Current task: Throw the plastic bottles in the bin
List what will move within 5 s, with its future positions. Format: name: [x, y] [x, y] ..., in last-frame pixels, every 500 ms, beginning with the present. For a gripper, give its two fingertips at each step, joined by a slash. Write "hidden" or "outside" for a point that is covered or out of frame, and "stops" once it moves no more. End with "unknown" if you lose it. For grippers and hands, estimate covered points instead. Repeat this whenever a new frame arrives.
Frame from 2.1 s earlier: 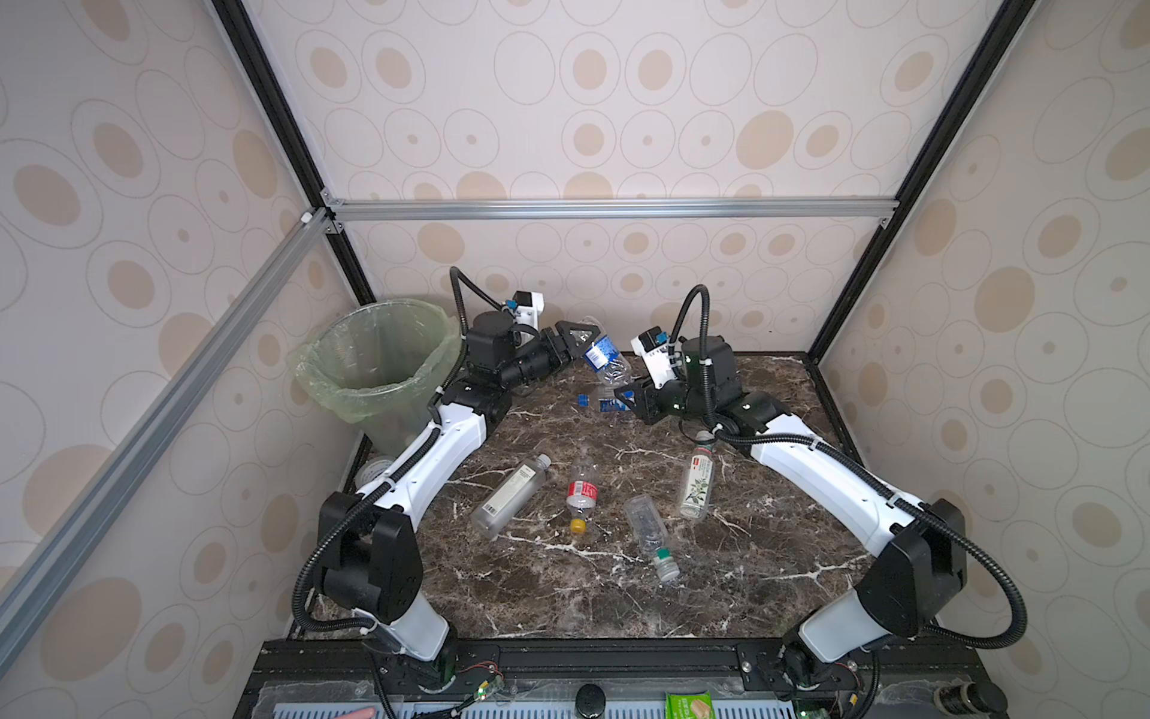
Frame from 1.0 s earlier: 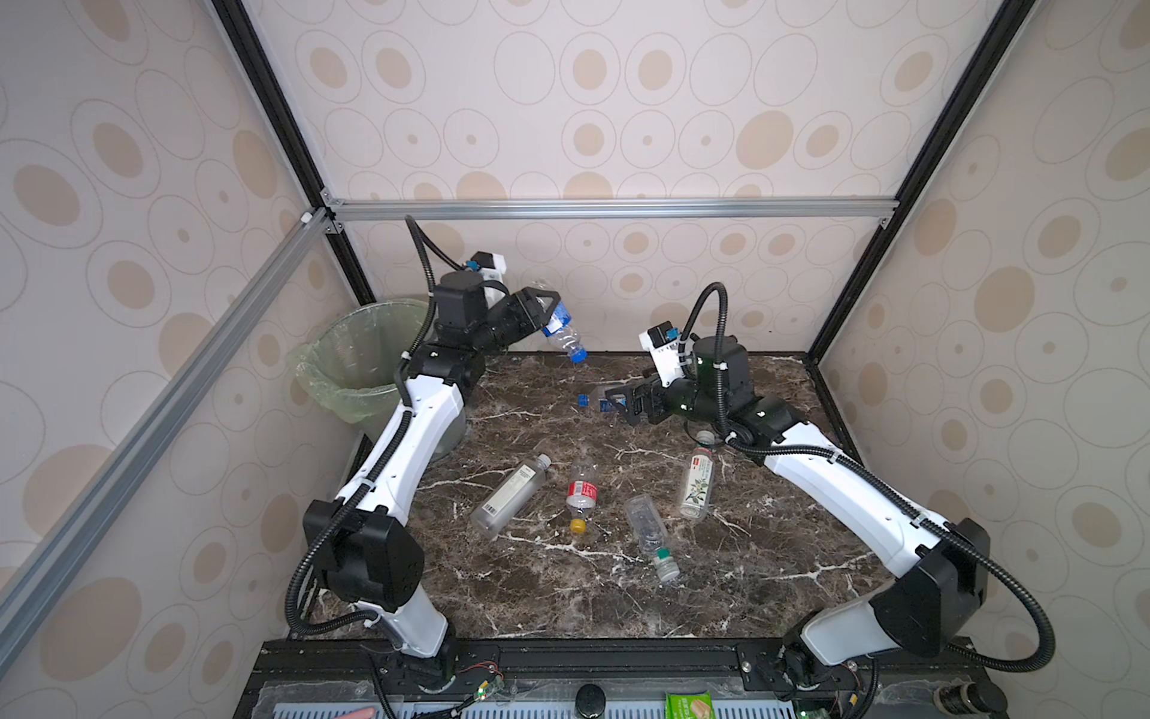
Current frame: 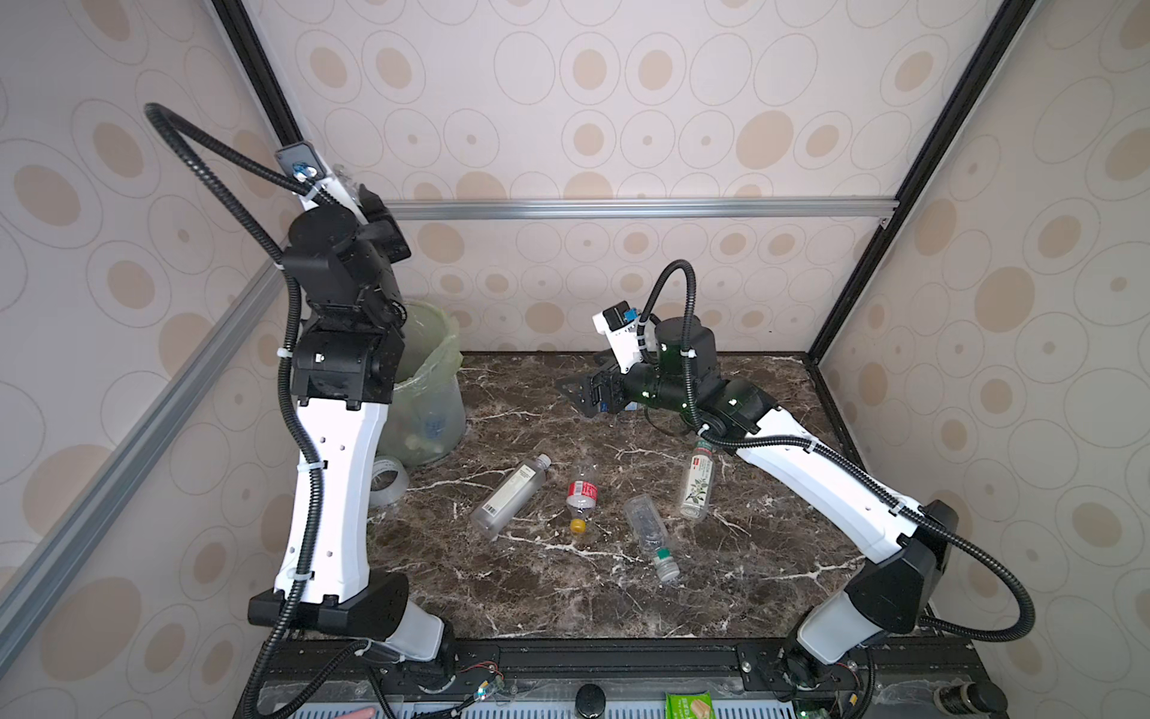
red-label bottle with yellow cap: [582, 493] [582, 493] [582, 493] [582, 493] [582, 493] [582, 493] [584, 489] [587, 481] [589, 474] [590, 464] [581, 439]
robot's left gripper: [325, 203]/[364, 191] [372, 330]/[426, 314] [379, 280]/[437, 262] [494, 307]/[546, 303] [524, 395]/[570, 386] [523, 408]/[565, 395] [503, 408]/[543, 391] [504, 412]/[543, 395] [501, 413]/[540, 395] [498, 417]/[537, 399] [509, 420]/[542, 398]
robot's right gripper: [556, 384]/[591, 358] [558, 402]/[592, 377] [559, 413]/[592, 391] [586, 422]/[622, 407] [597, 461]/[630, 454] [581, 506]/[611, 502] [575, 506]/[601, 503] [594, 494]/[620, 489] [585, 500]/[608, 494] [585, 504]/[603, 501] [588, 501]/[600, 499]

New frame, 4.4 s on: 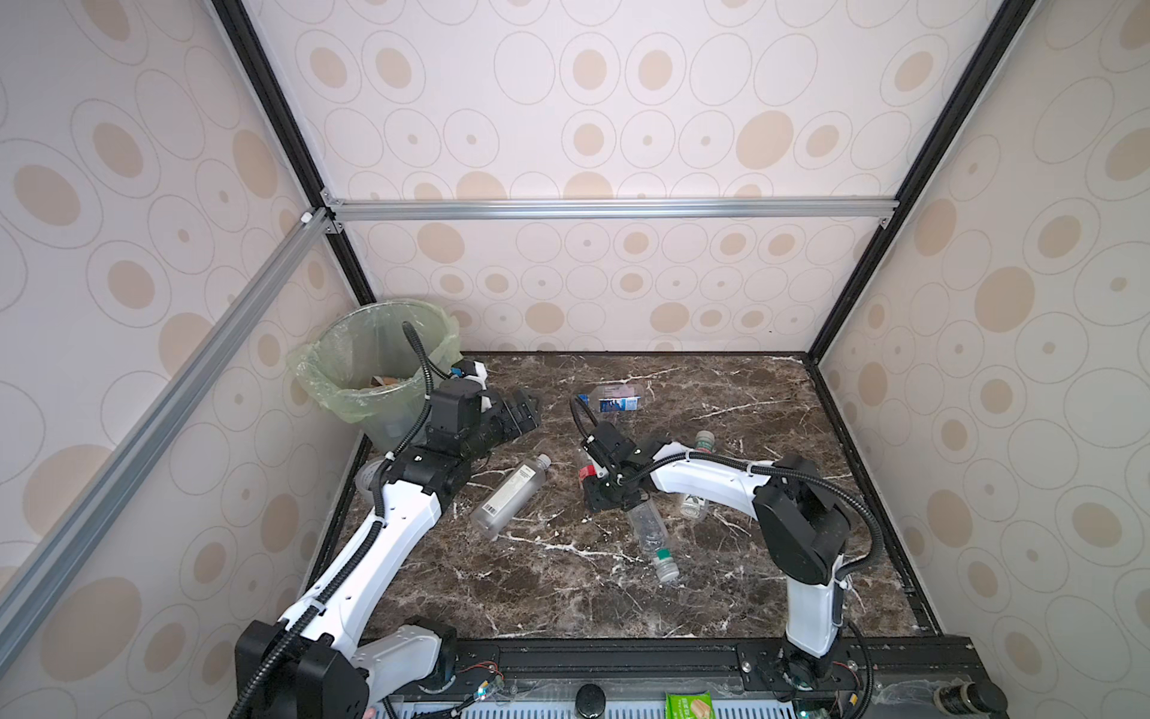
red-label bottle with yellow cap: [591, 469] [583, 444] [575, 419] [570, 394] [566, 395] [547, 388] [509, 365] [470, 341] [447, 327] hidden hidden
robot's left gripper: [499, 416]/[538, 398] [503, 420]/[539, 399] [526, 407]/[549, 379] [541, 388]/[560, 360] [548, 381]/[570, 361] [553, 384]/[570, 372] [541, 373]/[560, 363] [478, 330]/[501, 319] [396, 275]/[427, 265] [320, 176]/[361, 164] [323, 210]/[363, 198]
robot's right gripper: [584, 502]/[603, 498] [588, 502]/[600, 500] [574, 454]/[586, 451] [565, 431]/[577, 429] [562, 430]/[574, 427] [561, 434]/[573, 431] [556, 436]/[579, 428] [552, 424]/[591, 410] [520, 372]/[558, 355] [526, 375]/[562, 360] [538, 373]/[573, 362]

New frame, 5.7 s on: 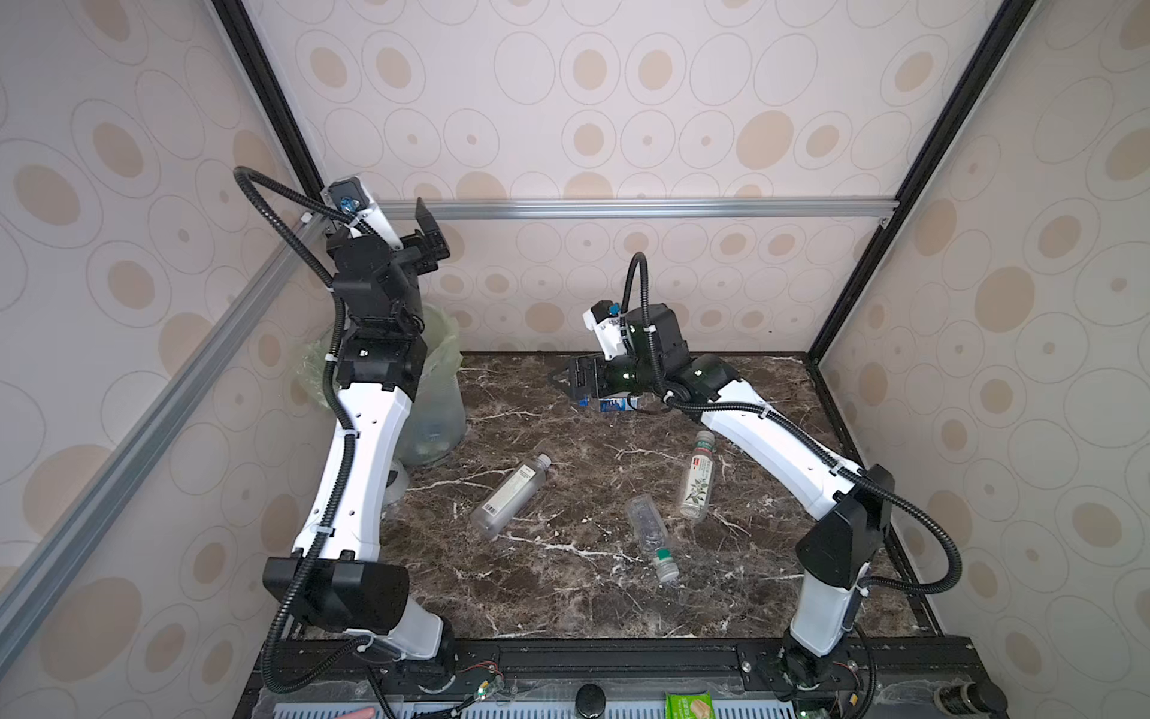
square bottle with white label: [510, 496] [510, 496] [510, 496] [514, 496] [526, 497] [549, 490] [566, 482] [566, 482] [567, 480] [570, 471] [571, 466]
robot's left gripper: [359, 220]/[423, 204] [472, 261]/[531, 256] [512, 393]/[560, 395] [500, 480]/[546, 481] [505, 497]/[548, 495] [566, 463]/[606, 462] [544, 418]/[585, 412] [505, 450]/[542, 433] [483, 455]/[517, 431] [484, 456]/[517, 432] [494, 464]/[522, 438]
robot's right gripper: [549, 376]/[584, 367] [596, 415]/[633, 409] [617, 453]/[655, 448] [619, 457]/[657, 452] [620, 459]/[658, 455] [627, 454]/[664, 451] [641, 446]/[680, 442] [578, 490]/[603, 455] [567, 491]/[584, 454] [577, 483]/[593, 455] [588, 487]/[602, 468]

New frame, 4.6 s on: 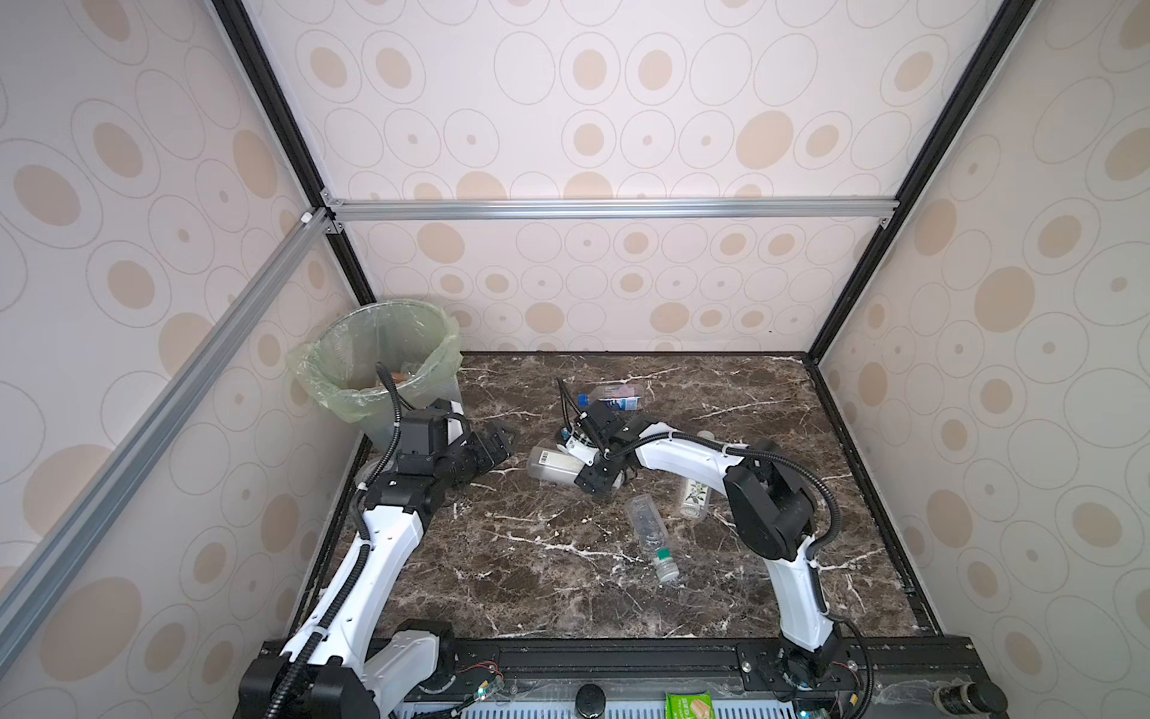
square bottle with white label: [571, 469] [571, 463] [568, 421] [567, 390] [557, 385] [522, 353] [474, 314] [396, 271] [330, 217] hidden hidden
robot's left gripper: [485, 458]/[517, 434] [500, 470]/[524, 442] [521, 433]/[535, 402] [539, 384]/[554, 358] [543, 372]/[555, 356] [524, 356]/[538, 342] [442, 280]/[463, 266] [355, 240]/[385, 226] [275, 186]/[315, 171] [363, 304]/[413, 282] [357, 252]/[414, 228]
robot's right gripper: [581, 486]/[598, 459] [587, 483]/[603, 466] [578, 446]/[598, 432] [571, 421]/[593, 409] [567, 425]/[588, 413] [558, 429]/[592, 408] [534, 405]/[567, 379] [490, 359]/[525, 329] [486, 363]/[520, 331] [500, 389]/[532, 362] [516, 382]/[549, 358]

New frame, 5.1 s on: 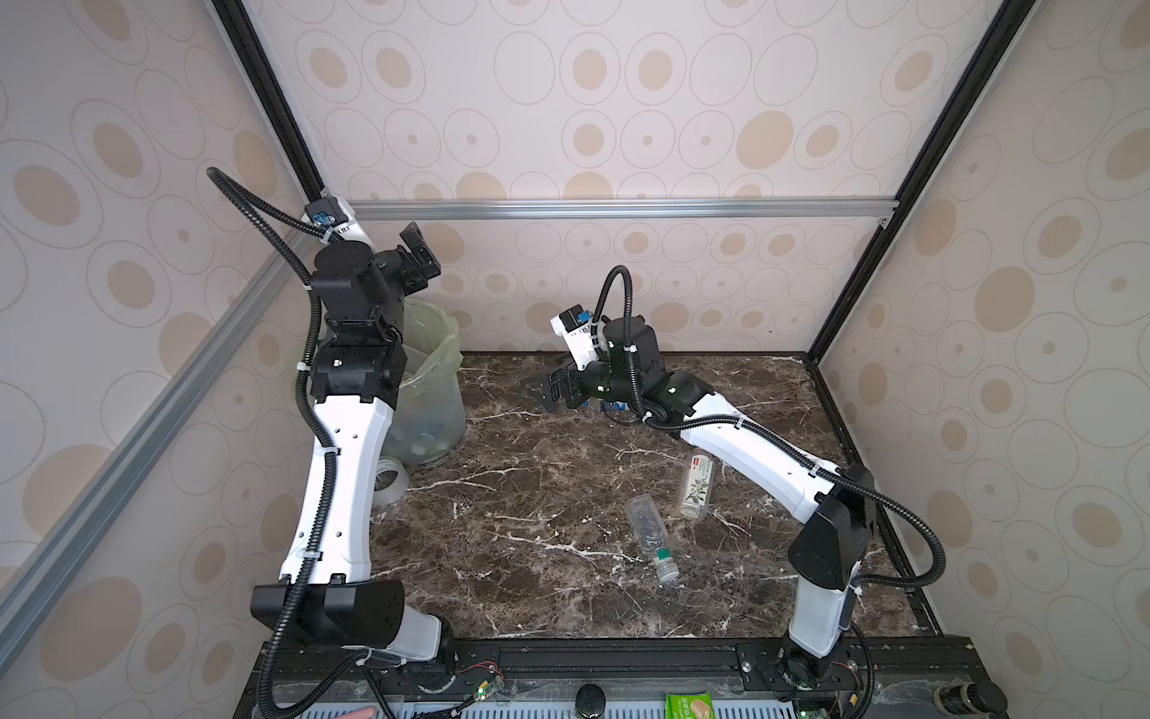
small clear bottle with blue cap: [611, 399] [611, 399] [611, 399] [611, 399] [605, 403] [599, 408] [600, 410] [595, 416] [585, 418] stops
robot's left gripper: [360, 251]/[418, 228] [493, 289]/[546, 280] [558, 388]/[602, 382] [557, 400]/[599, 391] [551, 416]/[592, 406] [541, 415]/[581, 404] [523, 422]/[563, 408] [516, 431]/[554, 415] [510, 429]/[549, 413] [509, 429]/[547, 413] [504, 436]/[542, 420]
robot's right gripper: [522, 381]/[555, 359] [609, 364]/[647, 360] [630, 393]/[666, 392] [611, 368]/[644, 367] [600, 384]/[631, 384] [592, 399]/[623, 400] [591, 403]/[625, 404] [580, 407]/[611, 406] [567, 429]/[595, 428] [564, 386]/[597, 385] [561, 398]/[591, 401]

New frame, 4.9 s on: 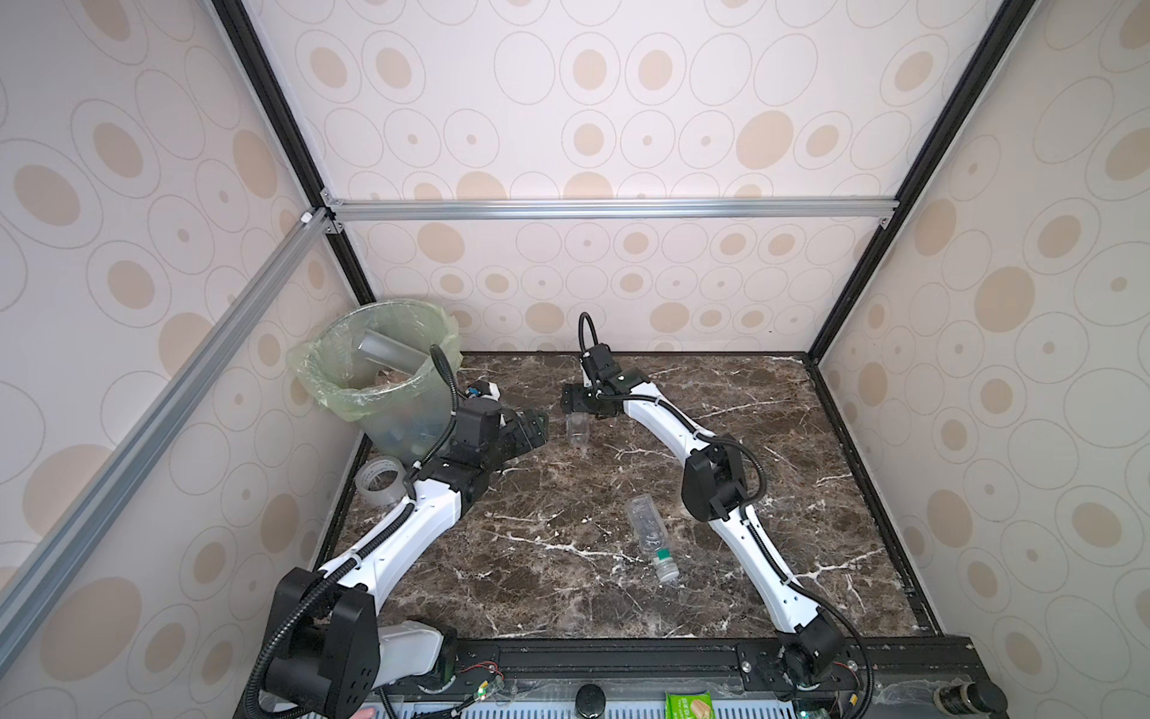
small clear bottle with blue cap: [577, 417] [579, 417] [574, 389] [570, 365] [571, 365] [571, 362] [571, 359] [569, 360] [553, 365] [466, 293] [381, 239]
robot's left gripper: [506, 433]/[544, 416] [501, 440]/[539, 424] [502, 443]/[540, 427] [522, 418]/[558, 405] [549, 378]/[584, 367] [552, 382]/[582, 367] [561, 379]/[583, 367] [565, 378]/[581, 369] [545, 381]/[561, 372] [465, 307]/[487, 300] [378, 268]/[404, 256]
robot's right gripper: [561, 399]/[592, 401] [565, 396]/[586, 400] [566, 397]/[585, 402] [558, 332]/[574, 342] [560, 340]/[575, 352] [561, 329]/[575, 341] [561, 334]/[575, 346] [562, 334]/[576, 346] [563, 325]/[588, 343] [578, 321]/[609, 331] [550, 348]/[585, 346]

